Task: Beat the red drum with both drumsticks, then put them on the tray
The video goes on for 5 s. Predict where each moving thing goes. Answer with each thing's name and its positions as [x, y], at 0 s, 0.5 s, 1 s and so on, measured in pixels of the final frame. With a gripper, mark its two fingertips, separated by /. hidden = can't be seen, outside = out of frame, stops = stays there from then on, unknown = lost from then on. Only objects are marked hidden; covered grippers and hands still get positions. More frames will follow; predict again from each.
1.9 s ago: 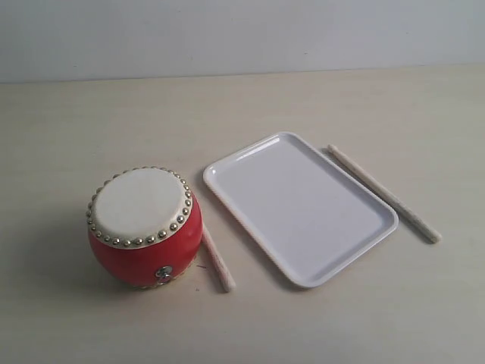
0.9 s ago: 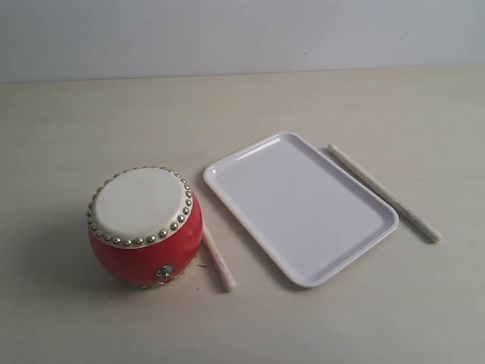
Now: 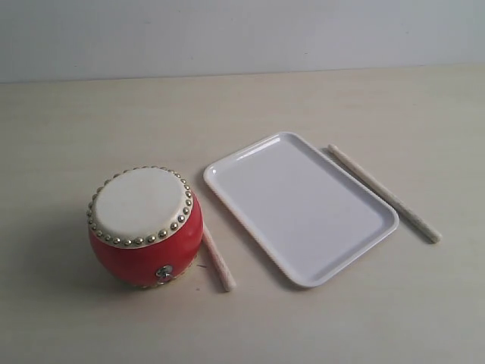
robot's right gripper: outside outside outside [483, 104]/[483, 104] [429, 192]/[429, 191] [402, 194]/[417, 189] [243, 244]/[270, 227] [213, 261]/[243, 241] [208, 278]/[237, 256] [204, 273]/[234, 253] [203, 273]/[233, 252]

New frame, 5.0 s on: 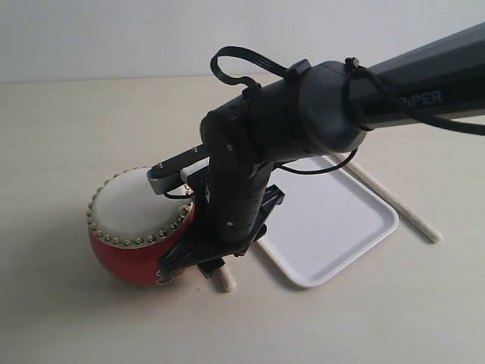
red drum: [145, 227] [145, 227] [145, 227] [145, 227] [145, 227] [128, 235] [122, 238] stops
wooden drumstick: [208, 240] [208, 240] [208, 240] [208, 240] [208, 240] [202, 238] [199, 195] [192, 67] [151, 65] [116, 81] [95, 91]
robot's left gripper: outside outside outside outside outside outside outside outside outside outside [40, 164]/[70, 147]
robot's right gripper: [203, 273]/[233, 252] [199, 268]/[229, 249] [209, 282]/[240, 263] [209, 279]/[236, 262] [209, 280]/[236, 263] [216, 275]/[228, 267] [224, 254]/[235, 247] [215, 100]/[230, 93] [181, 144]/[196, 137] [122, 141]/[138, 134] [117, 155]/[133, 151]

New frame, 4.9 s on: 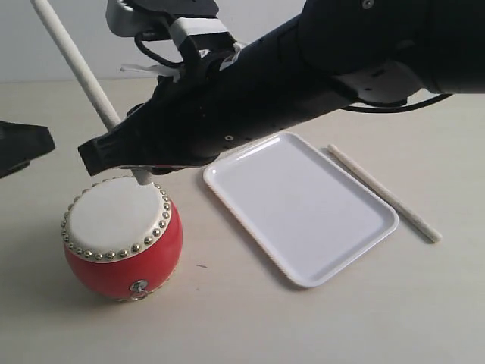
wooden drumstick: [90, 90] [102, 99] [117, 103] [139, 99] [127, 120] [125, 116] [116, 112] [109, 109] [108, 107] [94, 104] [72, 98]
robot's left gripper: [26, 151]/[52, 136] [58, 143]/[89, 127] [55, 94]/[92, 74] [76, 101]/[114, 83] [106, 123]/[139, 98] [108, 124]/[141, 99] [126, 150]/[156, 121] [131, 147]/[160, 117] [149, 147]/[157, 139] [149, 144]/[156, 135] [107, 135]/[114, 126]
robot's right gripper: [117, 160]/[133, 154] [124, 178]/[139, 174] [123, 174]/[139, 170] [154, 165]/[168, 162] [126, 177]/[141, 179] [127, 175]/[142, 177] [119, 172]/[134, 173] [116, 174]/[131, 174] [115, 173]/[131, 174] [95, 180]/[138, 180] [164, 164]/[196, 152]

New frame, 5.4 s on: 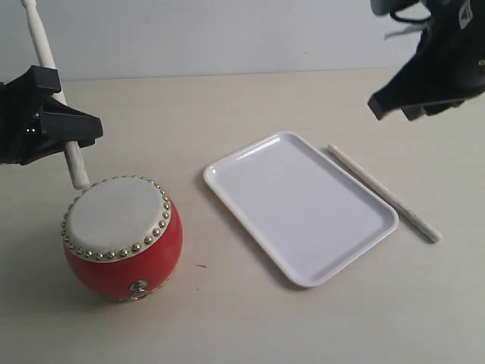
wooden drumstick: [55, 93] [53, 104] [52, 115] [52, 115] [52, 115] [52, 114] [47, 111] [25, 117] [4, 136] [5, 179] [11, 227]
wooden drumstick: [384, 193] [384, 193] [384, 193] [384, 193] [384, 193] [385, 194] [382, 183] [363, 148] [302, 186] [262, 203] [228, 213]
robot's left gripper: [98, 136]/[105, 129] [94, 159]/[102, 153] [94, 159]/[102, 153] [94, 159]/[102, 153] [94, 159]/[102, 153] [94, 158]/[102, 151] [95, 156]/[102, 150] [33, 181]/[44, 181] outside outside outside
robot's right gripper: [404, 118]/[425, 108] [404, 180]/[426, 161] [397, 195]/[415, 176] [397, 211]/[415, 191] [398, 213]/[416, 194] [398, 219]/[416, 201] [402, 214]/[411, 207] [371, 155]/[382, 150] [306, 210]/[316, 200] [305, 264]/[314, 252] [262, 256]/[272, 243]

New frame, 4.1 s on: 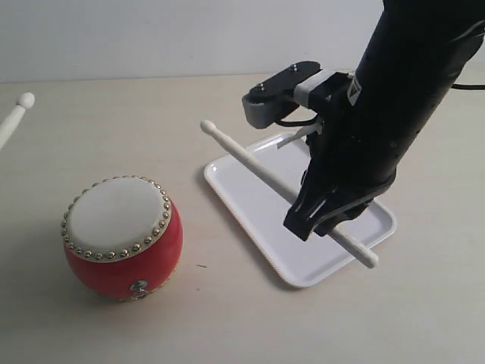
red drum: [122, 238] [122, 238] [122, 238] [122, 238] [122, 238] [121, 239] [122, 240] [123, 240] [122, 240] [127, 237] [132, 234]
wooden drumstick: [0, 140] [6, 189] [12, 229] [13, 221] [1, 173] [4, 175] [33, 221] [89, 268] [221, 273] [120, 241] [20, 210]
wooden drumstick: [289, 194] [255, 205] [226, 211] [216, 206] [219, 234] [228, 257] [203, 188] [183, 141] [221, 273] [213, 252] [205, 230]
robot's left gripper: outside outside outside/[3, 324] outside outside outside outside [6, 354]/[16, 361] outside outside [5, 356]/[15, 362]
robot's right gripper: [313, 227]/[322, 216] [298, 278]/[307, 265] [247, 229]/[257, 217] [242, 238]/[252, 226] [238, 238]/[248, 226] [248, 262]/[257, 249] [215, 205]/[225, 193] [215, 199]/[226, 187] [247, 310]/[256, 299] [195, 161]/[208, 149] [220, 233]/[230, 221]

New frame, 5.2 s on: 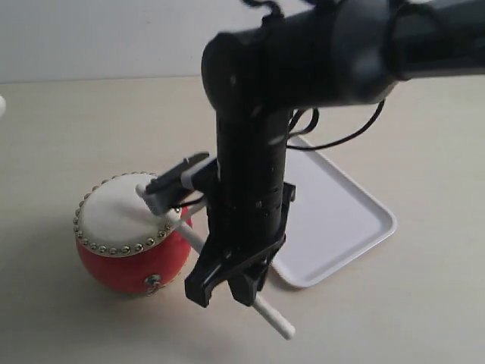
red drum: [133, 234] [141, 227] [147, 222] stops
wooden drumstick: [0, 108] [40, 197] [72, 268] hidden hidden hidden hidden hidden [29, 201] [47, 180] [59, 164]
wooden drumstick: [215, 262] [201, 165] [212, 87] [306, 105] [319, 174] [331, 176] [326, 183] [323, 189] stops
robot's left gripper: outside outside outside outside outside outside outside outside [45, 227]/[54, 230] [127, 253]/[134, 259] [136, 245]/[142, 253]
robot's right gripper: [242, 299]/[251, 287] [207, 212]/[218, 201] [225, 137]/[236, 125] [321, 159]/[331, 154] [339, 204]/[347, 198] [353, 204]/[360, 197] [353, 205]/[360, 198] [351, 208]/[363, 195] [270, 162]/[286, 156] [162, 142]/[185, 133] [66, 185]/[107, 155]

